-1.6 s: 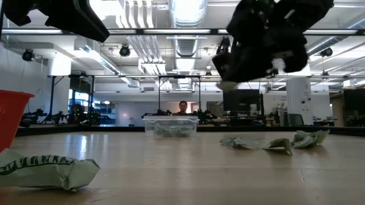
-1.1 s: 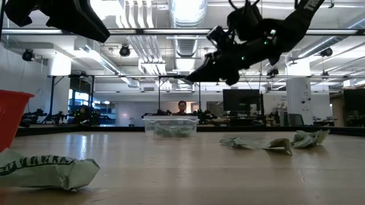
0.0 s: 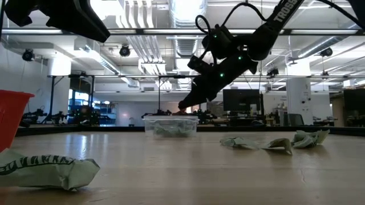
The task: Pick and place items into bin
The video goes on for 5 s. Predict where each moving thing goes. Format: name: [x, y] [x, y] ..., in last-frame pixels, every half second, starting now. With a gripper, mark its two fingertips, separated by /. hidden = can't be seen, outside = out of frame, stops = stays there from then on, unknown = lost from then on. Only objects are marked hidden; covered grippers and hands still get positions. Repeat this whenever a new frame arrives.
crumpled paper with black lettering: [46, 171] [46, 171] [46, 171] [46, 171] [46, 171] [46, 171] [46, 171] [46, 171] [46, 171] [46, 172] [64, 141]
robot's left gripper: [109, 36]/[106, 39] [110, 18]/[102, 16] [94, 30]/[74, 21] [73, 96]/[47, 93] [82, 74]/[58, 61] [96, 77]/[76, 65] [55, 139]/[19, 136] [69, 144]/[16, 143] [68, 170]/outside [57, 177]/[6, 187] [53, 159]/[44, 160]
robot's right gripper: [179, 107]/[181, 106] [200, 72]/[199, 73] [238, 59]/[234, 61] [251, 47]/[247, 50] [251, 48]/[247, 50] stops

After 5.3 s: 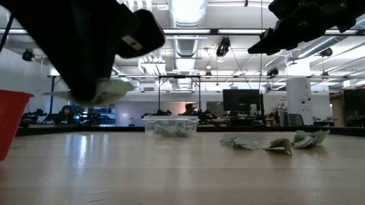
crumpled paper with black lettering: [92, 93] [52, 46] hidden hidden hidden hidden hidden hidden hidden hidden hidden
small crumpled green paper: [232, 142] [232, 142] [232, 142] [232, 142] [232, 142] [232, 142] [232, 142] [232, 142] [232, 141] [232, 141] [230, 130]
robot's left gripper: [96, 102]/[92, 101] [56, 51]/[54, 50] outside outside outside [116, 38]/[111, 45] [122, 32]/[119, 39] stops
robot's right gripper: [251, 51]/[249, 53] [251, 52]/[249, 53] [252, 53]/[249, 54] [252, 53]/[249, 54] [259, 51]/[255, 53] [257, 90]/[251, 92] [243, 124]/[234, 126] [246, 133]/[233, 134] [243, 143]/[232, 143] [241, 144]/[234, 143] [234, 133]/[233, 132]

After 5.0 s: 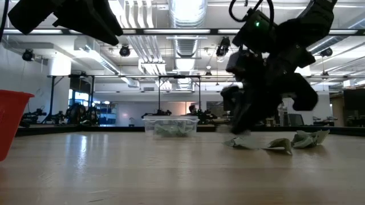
small crumpled green paper: [230, 130] [207, 107] [190, 96] [182, 104] [177, 119] [176, 126] stops
robot's left gripper: [121, 34]/[117, 42] [123, 32]/[120, 40] [123, 32]/[120, 40] [123, 32]/[120, 40] [123, 32]/[120, 40] [125, 32]/[122, 40] [126, 32]/[124, 40] [125, 35]/[123, 42] [125, 38]/[122, 46] [115, 37]/[114, 43] [107, 21]/[105, 22]
robot's right gripper: [234, 133]/[233, 132] [193, 85]/[193, 84] [188, 97]/[188, 97] [181, 107]/[181, 107] [182, 108]/[183, 105] [219, 90]/[213, 91] [251, 113]/[240, 113] [247, 140]/[234, 138] [248, 137]/[233, 135] [250, 133]/[233, 131] [249, 148]/[231, 145]

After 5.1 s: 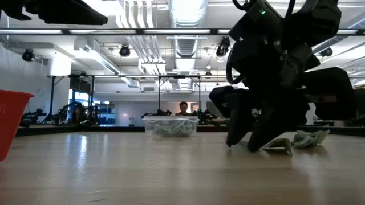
creased green paper: [242, 145] [237, 140] [191, 97] [182, 92] [180, 100] [178, 110] [177, 120] [176, 126] stops
robot's right gripper: [249, 149]/[232, 146] [232, 143]/[231, 143] [185, 98]/[185, 98] [178, 91]/[178, 91] [174, 98]/[174, 98] [174, 98]/[175, 97] [222, 92]/[212, 96] [275, 111]/[258, 115] [286, 118]/[265, 122] [289, 131]/[262, 130] [292, 130]/[261, 128]

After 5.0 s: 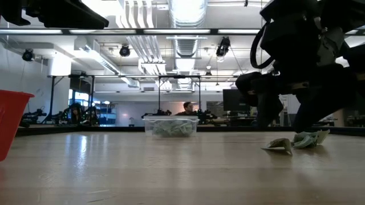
folded green paper: [278, 146] [278, 146] [271, 142] [208, 106] [186, 91] [179, 97] [176, 106] [173, 124] stops
robot's right gripper: [292, 130]/[261, 128] [288, 150]/[257, 146] [271, 146]/[268, 145] [203, 107]/[203, 107] [182, 91]/[182, 91] [174, 101]/[174, 101] [173, 100]/[173, 100] [174, 101]/[174, 100] [225, 97]/[218, 102] [283, 123]/[273, 129] [287, 124]/[278, 128]

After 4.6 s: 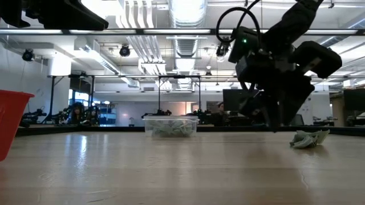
crumpled green paper: [306, 138] [306, 138] [306, 138] [306, 139] [305, 139] [300, 132] [269, 108] [204, 69] [187, 91] [183, 106] [179, 122]
robot's right gripper: [285, 123]/[275, 130] [291, 121]/[282, 124] [309, 122]/[298, 122] [304, 128]/[293, 127] [305, 138]/[294, 135] [299, 136]/[299, 136] [260, 101]/[260, 101] [199, 63]/[199, 63] [182, 86]/[182, 86] [174, 104]/[174, 104] [178, 107]/[178, 107]

